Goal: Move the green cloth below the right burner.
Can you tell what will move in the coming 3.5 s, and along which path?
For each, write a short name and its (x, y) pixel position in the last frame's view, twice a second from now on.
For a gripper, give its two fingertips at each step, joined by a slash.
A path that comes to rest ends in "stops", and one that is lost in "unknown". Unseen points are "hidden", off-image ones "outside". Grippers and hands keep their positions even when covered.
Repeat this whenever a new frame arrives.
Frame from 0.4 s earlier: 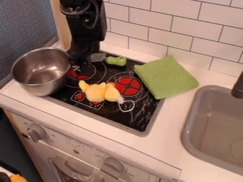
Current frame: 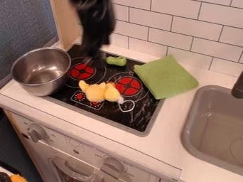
green cloth: (166, 77) (166, 77) (166, 78) (165, 78) (159, 81) (151, 89) (142, 100) (135, 109)
yellow plush duck: (101, 92) (101, 92) (101, 92) (101, 92) (101, 92) (97, 96) (92, 102) (87, 106)
black robot gripper: (87, 66)/(101, 68) (109, 74)/(120, 76) (130, 83)/(140, 85) (145, 90)/(153, 93) (135, 95)/(144, 98) (124, 105)/(134, 109) (113, 119)/(123, 123) (104, 131)/(114, 135)

